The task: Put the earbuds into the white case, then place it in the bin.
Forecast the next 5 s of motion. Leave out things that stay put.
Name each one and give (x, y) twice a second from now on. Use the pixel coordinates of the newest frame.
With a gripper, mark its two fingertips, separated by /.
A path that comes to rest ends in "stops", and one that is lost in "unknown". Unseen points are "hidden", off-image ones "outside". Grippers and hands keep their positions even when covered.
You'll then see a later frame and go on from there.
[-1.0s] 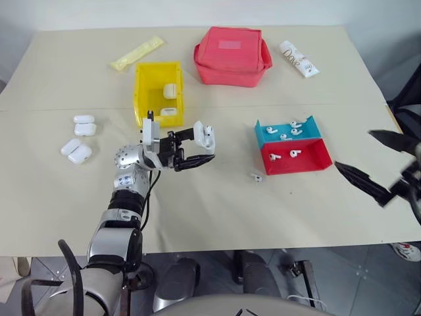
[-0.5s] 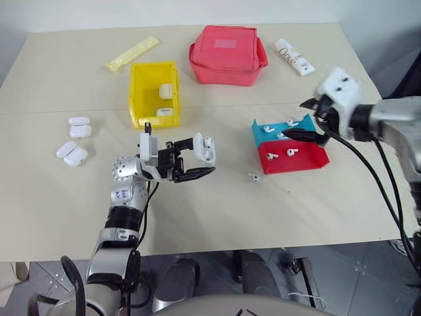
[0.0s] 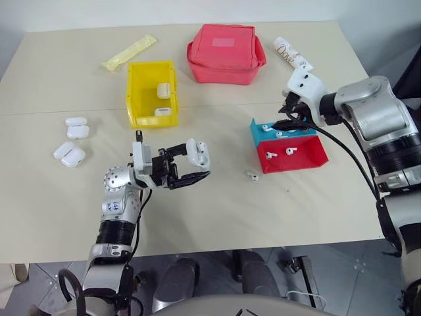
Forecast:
white earbud charging case: (198, 154) (196, 157) (194, 160) (192, 162) (192, 160) (192, 158) (207, 153) (219, 149) (226, 153) stops
white earbud: (266, 128) (264, 128) (261, 127) (261, 126) (257, 118) (253, 109) (243, 111) (238, 132) (228, 142) (227, 146) (230, 153)
left gripper: (200, 146)/(210, 172) (198, 149)/(209, 175) (195, 152)/(206, 178) (193, 154)/(205, 179) (193, 152)/(205, 177) (193, 150)/(205, 175) (208, 145)/(219, 171) (221, 142)/(230, 169) (230, 145)/(237, 173) stops
right gripper: (270, 127)/(278, 111) (263, 128)/(269, 112) (258, 133)/(262, 118) (255, 134)/(259, 121) (252, 123)/(256, 114) (250, 113)/(253, 107) (239, 115)/(243, 107) (233, 136)/(237, 129) (224, 144)/(230, 138) (223, 150)/(229, 143) (226, 157)/(231, 150)

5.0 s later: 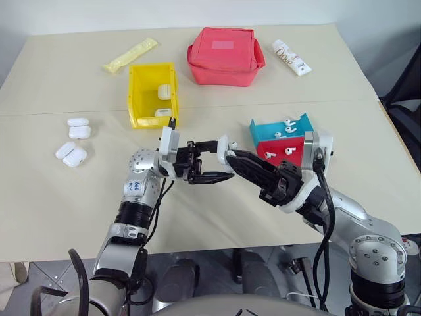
white earbud charging case: (227, 153) (227, 154) (228, 154) (228, 155) (228, 152) (232, 149) (236, 146) (235, 149) (213, 126) (177, 95) (154, 97)
white earbud: (230, 153) (230, 154) (231, 154) (232, 156) (232, 156) (236, 154) (241, 153) hidden hidden hidden hidden
left gripper: (230, 146)/(235, 175) (230, 147)/(235, 175) (231, 148)/(236, 175) (231, 148)/(236, 176) (230, 145)/(235, 174) (233, 141)/(236, 169) (237, 137)/(237, 164) (235, 139)/(234, 164) (211, 117)/(215, 141) (173, 90)/(186, 107) (156, 90)/(172, 115)
right gripper: (226, 157)/(231, 150) (226, 158)/(232, 151) (227, 158)/(232, 151) (227, 160)/(234, 153) (227, 165)/(237, 155) (237, 146)/(244, 139) (248, 128)/(250, 124) (240, 143)/(242, 140) (267, 156)/(274, 140) (288, 165)/(302, 135) (290, 165)/(301, 132)

